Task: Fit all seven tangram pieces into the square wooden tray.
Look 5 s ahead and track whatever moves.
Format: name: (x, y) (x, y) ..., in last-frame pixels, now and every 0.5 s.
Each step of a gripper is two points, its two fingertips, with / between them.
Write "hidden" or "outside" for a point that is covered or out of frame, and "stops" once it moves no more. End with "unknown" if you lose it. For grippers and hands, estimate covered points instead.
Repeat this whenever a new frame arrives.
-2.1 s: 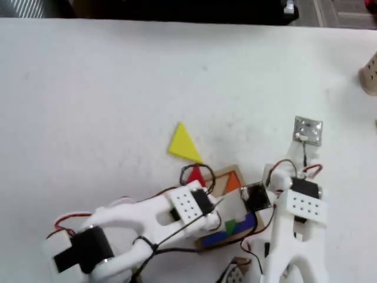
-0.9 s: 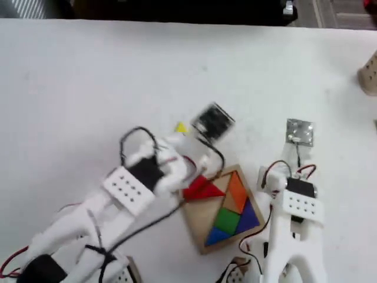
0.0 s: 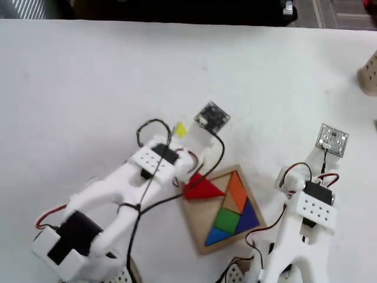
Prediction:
large red triangle: (198, 186) (207, 198) (207, 198) (207, 198) (208, 197) (213, 190) stops
left gripper: (182, 172)/(186, 176) (193, 187)/(196, 192) (173, 200)/(176, 205) (183, 207)/(186, 212) (194, 214)/(197, 219) (206, 205)/(208, 209) (208, 202)/(210, 207) (184, 159)/(188, 162) (173, 147)/(187, 153) (170, 143)/(190, 149) (172, 145)/(194, 150)
right gripper: (277, 188)/(285, 191) (277, 188)/(285, 191) (277, 188)/(285, 191) (279, 184)/(286, 187) (280, 180)/(287, 183) (280, 180)/(287, 183) (280, 180)/(287, 183) (280, 180)/(287, 183) (280, 180)/(287, 183) (278, 180)/(285, 183) (275, 180)/(282, 182)

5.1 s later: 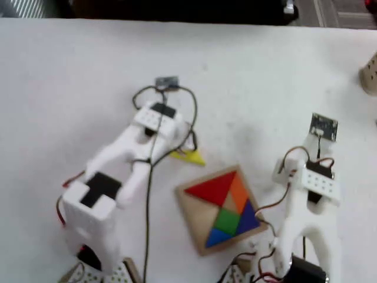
large yellow triangle: (185, 148) (186, 149) (183, 149) (180, 143) (178, 138) (176, 134) (176, 134) (176, 134) (178, 136) stops
left gripper: (173, 146)/(194, 150) (173, 148)/(202, 162) (171, 146)/(200, 158) (172, 144)/(194, 153) (168, 140)/(188, 148) (165, 134)/(191, 145) (162, 124)/(189, 137) (163, 122)/(188, 137) (167, 126)/(192, 144) (169, 127)/(190, 140) (170, 125)/(188, 135)

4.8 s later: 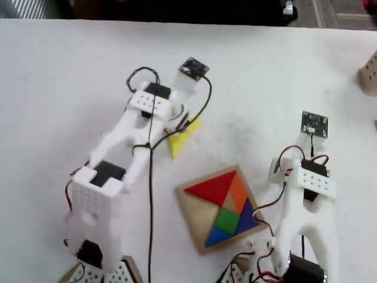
large yellow triangle: (180, 136) (180, 136) (180, 136) (180, 136) (180, 136) (180, 136) (178, 130) (176, 122) (175, 123) (174, 124) (173, 126)
left gripper: (170, 124)/(186, 130) (171, 127)/(191, 142) (171, 128)/(195, 150) (171, 128)/(194, 146) (171, 126)/(193, 143) (171, 125)/(192, 142) (169, 121)/(186, 134) (166, 115)/(180, 123) stops

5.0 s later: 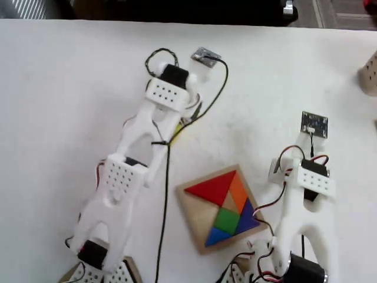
large yellow triangle: (173, 126) (169, 129) (164, 132) (157, 144) hidden hidden hidden (221, 216) (221, 216) (220, 215) (216, 214)
left gripper: (167, 117)/(181, 125) (164, 118)/(178, 126) (158, 121)/(172, 129) (152, 133)/(166, 141) (164, 171)/(174, 180) (182, 207)/(187, 219) (200, 213)/(203, 229) (199, 208)/(212, 232) (193, 200)/(200, 215) (184, 193)/(189, 202) (209, 219)/(211, 226)
right gripper: (271, 179)/(278, 182) (271, 179)/(278, 182) (271, 179)/(278, 182) (271, 179)/(278, 182) (271, 179)/(278, 181) (271, 178)/(279, 180) (271, 177)/(278, 180) (271, 177)/(278, 180) (271, 177)/(279, 180) (278, 180)/(285, 183) (299, 192)/(304, 196)

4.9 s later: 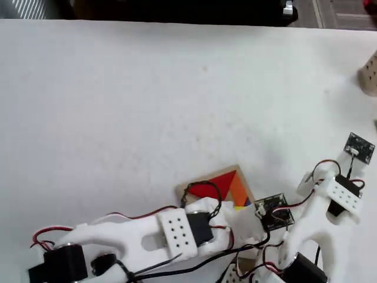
large red triangle: (214, 189) (214, 189) (214, 189) (214, 189) (214, 189) (214, 189) (214, 189) (214, 189) (216, 189) (219, 189) (223, 190)
large yellow triangle: (217, 214) (213, 213) (209, 212) (206, 210) (206, 210) (206, 210) (206, 210) (206, 210) (208, 211) (211, 211) (215, 212)
square wooden tray: (221, 210) (221, 210) (221, 210) (221, 210) (221, 210) (221, 210) (221, 210) (221, 210) (224, 210) (227, 211) (231, 211)
green square: hidden hidden hidden (224, 219) (224, 219) (224, 219) (224, 219) (224, 219) (227, 220) (230, 220) (234, 221)
small blue triangle: hidden hidden hidden (217, 237) (217, 237) (217, 237) (217, 237) (217, 237) (219, 237) (223, 238) (226, 238)
orange parallelogram: (238, 192) (238, 192) (238, 192) (238, 192) (238, 192) (238, 192) hidden (238, 192) (240, 192) (244, 193) (247, 193)
left gripper: (211, 222)/(213, 229) (200, 208)/(203, 215) (188, 194)/(193, 200) (177, 180)/(183, 186) (129, 160)/(135, 162) (90, 141)/(96, 142) (88, 132)/(95, 133) stops
right gripper: (299, 192)/(305, 196) (298, 191)/(304, 195) (297, 191)/(303, 195) (297, 190)/(303, 195) (279, 190)/(285, 193) (260, 193)/(267, 193) (236, 208)/(243, 205) (225, 219)/(231, 215) (223, 223)/(229, 218) (227, 222)/(232, 218) (230, 222)/(235, 217)

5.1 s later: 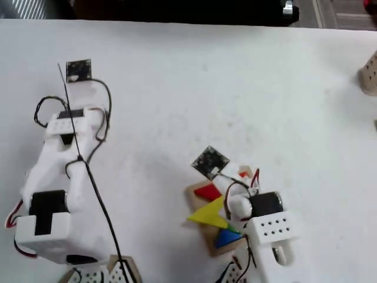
large yellow triangle: (216, 212) (215, 210) (213, 208) (214, 209) (217, 213) (220, 216) (215, 220) (214, 220) (209, 217) stops
right gripper: (230, 222)/(236, 217) (228, 214)/(234, 210) (216, 210)/(221, 205) (205, 214)/(210, 209) (219, 210)/(225, 205) (233, 206)/(239, 202) (220, 208)/(225, 204) (229, 220)/(233, 215) (223, 223)/(227, 218) (215, 224)/(219, 219) (208, 226)/(212, 221)

